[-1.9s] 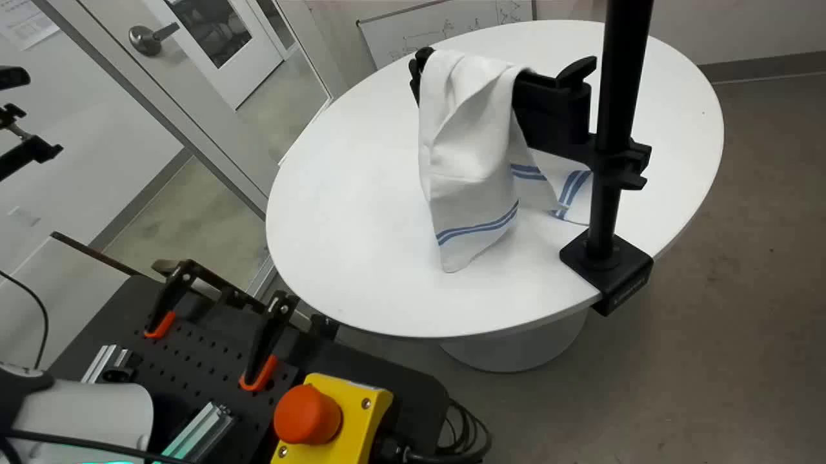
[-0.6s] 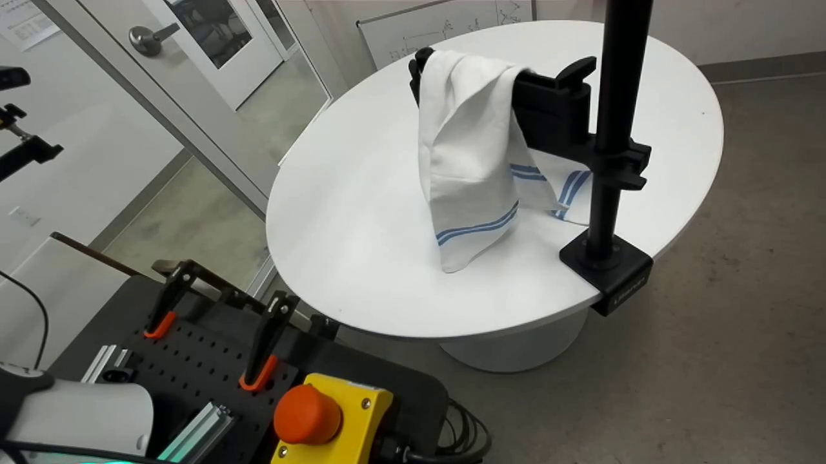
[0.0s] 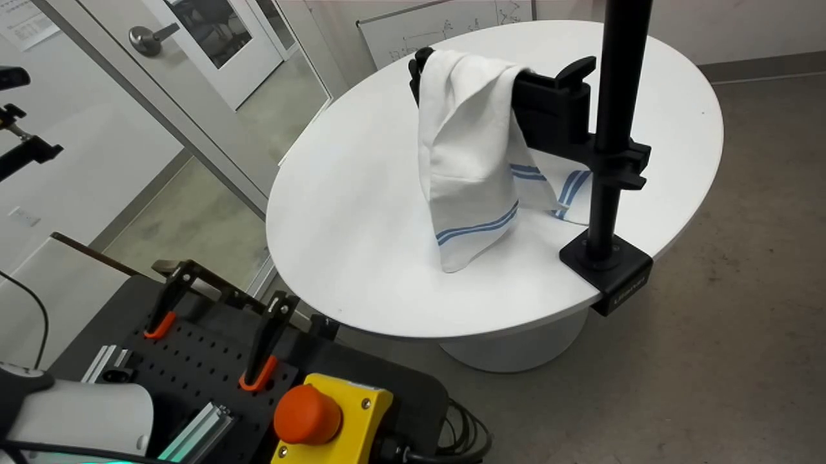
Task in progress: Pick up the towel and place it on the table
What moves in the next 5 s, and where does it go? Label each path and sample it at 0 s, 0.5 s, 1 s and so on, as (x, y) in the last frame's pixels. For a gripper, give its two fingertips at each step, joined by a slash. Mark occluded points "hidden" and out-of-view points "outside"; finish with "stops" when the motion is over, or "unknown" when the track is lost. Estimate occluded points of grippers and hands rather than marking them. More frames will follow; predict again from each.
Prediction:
white towel with blue stripes: (485, 157) (485, 157) (485, 157) (485, 157) (485, 157) (485, 157) (485, 157) (486, 157) (487, 157) (489, 157) (467, 120)
black two-finger gripper: outside outside outside (401, 15)/(450, 6) (406, 27)/(455, 19) (411, 42)/(460, 37) (420, 59)/(469, 55) (428, 68)/(471, 65) (436, 72)/(465, 70) (444, 76)/(458, 76) outside

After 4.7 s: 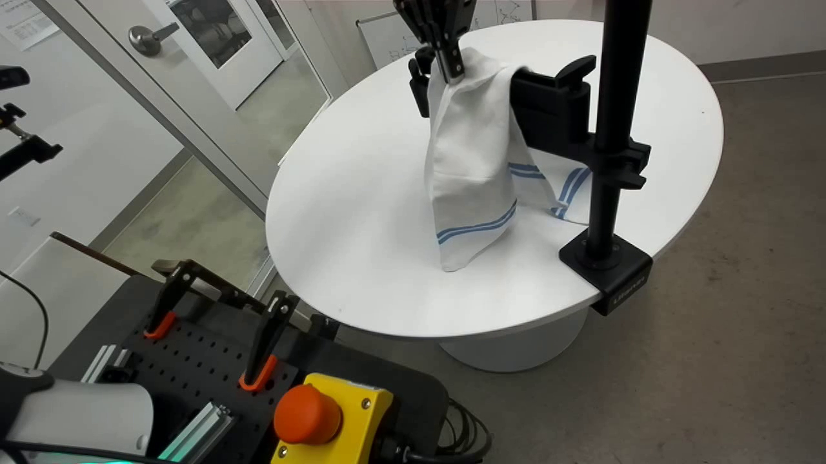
white towel with blue stripes: (489, 157) (455, 101) (421, 46) (387, 8) (314, 13) (280, 57) (277, 121) (290, 158) (320, 159) (352, 165) (383, 178)
black two-finger gripper: (447, 77)/(456, 77) outside outside outside outside outside outside (199, 45)/(207, 44) (256, 56)/(263, 54) (289, 52)/(299, 46) (311, 50)/(324, 37)

